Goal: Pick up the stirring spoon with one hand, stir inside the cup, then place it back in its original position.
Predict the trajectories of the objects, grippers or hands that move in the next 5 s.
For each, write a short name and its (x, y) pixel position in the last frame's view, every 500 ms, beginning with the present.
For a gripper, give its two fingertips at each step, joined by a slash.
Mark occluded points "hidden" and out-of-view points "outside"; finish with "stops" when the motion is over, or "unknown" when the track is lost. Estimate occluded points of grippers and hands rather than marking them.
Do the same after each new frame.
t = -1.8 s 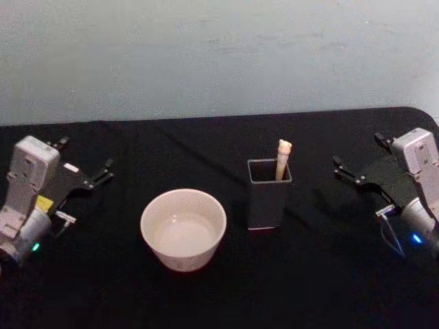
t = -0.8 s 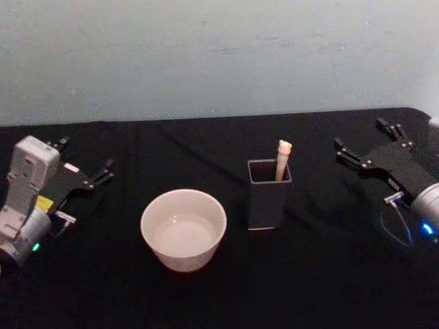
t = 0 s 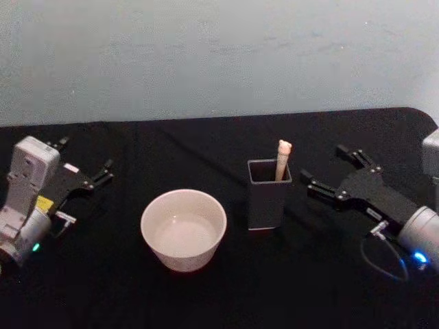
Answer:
metal spoon with cream bear handle: (278, 180) (278, 180) (278, 180) (278, 180) (278, 180) (278, 180) (279, 179) (278, 180) (276, 169) (277, 142) (260, 134)
robot's right gripper: (305, 174)/(340, 149) (283, 170)/(316, 147) (274, 162)/(306, 141) (270, 161)/(302, 140) (270, 161)/(302, 140) (276, 156)/(295, 144) (283, 153)/(290, 148) (282, 154)/(289, 149) (283, 141)/(290, 136) (289, 109)/(296, 105) (289, 81)/(296, 77)

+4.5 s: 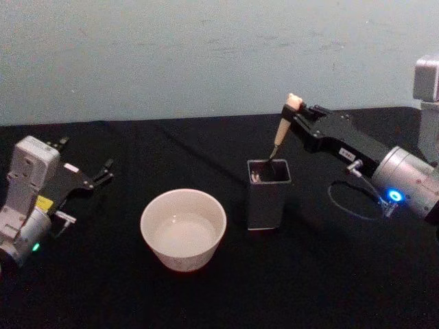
metal spoon with cream bear handle: (277, 142) (260, 134) (244, 133) (227, 160) (210, 188) (203, 205) (193, 216) (180, 218) (181, 214) (192, 209) (203, 203)
robot's right gripper: (289, 109)/(296, 105) (289, 81)/(296, 77) (251, 100)/(258, 96) (221, 135)/(228, 129) (210, 162)/(216, 155) (201, 179)/(207, 171) (191, 191)/(197, 183) (173, 197)/(179, 188) (170, 176)/(176, 169) (190, 159)/(196, 153) (202, 169)/(208, 162)

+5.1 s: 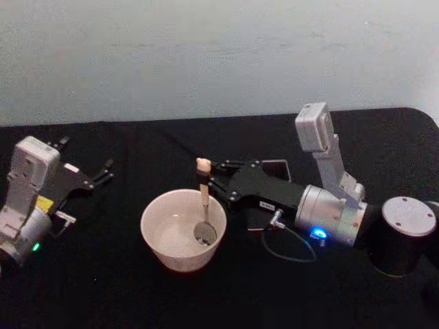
metal spoon with cream bear handle: (205, 202) (188, 207) (174, 208) (178, 197) (184, 191) (194, 206) (181, 212) (175, 195) (178, 189) (195, 199) (182, 216)
robot's right gripper: (202, 173)/(208, 166) (184, 187)/(190, 180) (164, 178)/(170, 171) (161, 163)/(168, 156) (176, 159)/(182, 153) (190, 179)/(196, 171) (172, 186)/(177, 178) (156, 169)/(163, 162) (177, 156)/(184, 149) (194, 166)/(200, 159) (176, 189)/(182, 181)

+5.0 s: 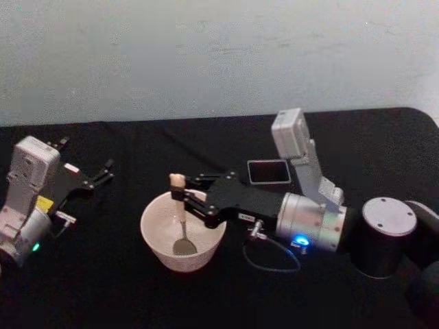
metal spoon with cream bear handle: (182, 216) (167, 207) (180, 188) (200, 197) (193, 205) (193, 185) (202, 156) (223, 130) (249, 116) (273, 114) (284, 126)
robot's right gripper: (176, 189)/(182, 181) (160, 178)/(166, 171) (174, 159)/(180, 152) (196, 167)/(201, 160) (189, 175)/(194, 168) (188, 153)/(194, 147) (204, 123)/(211, 118) (227, 94)/(234, 89) (259, 78)/(266, 74) (285, 76)/(292, 71) (295, 92)/(301, 88)

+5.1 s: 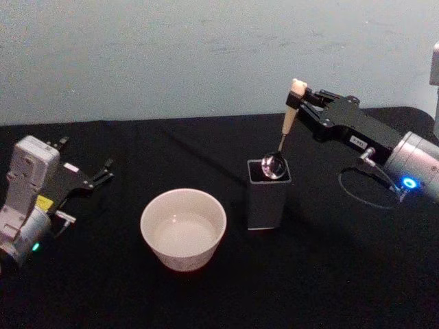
metal spoon with cream bear handle: (285, 130) (279, 146) (276, 166) (273, 174) (273, 179) (273, 180) (274, 180) stops
robot's right gripper: (294, 96)/(301, 91) (284, 114)/(291, 109) (278, 136)/(284, 131) (277, 148)/(283, 144) (279, 153)/(285, 149) (279, 154)/(285, 150) (278, 154)/(285, 148) (270, 158)/(290, 143) (271, 152)/(300, 133) (320, 91)/(361, 84) (321, 152)/(361, 141)

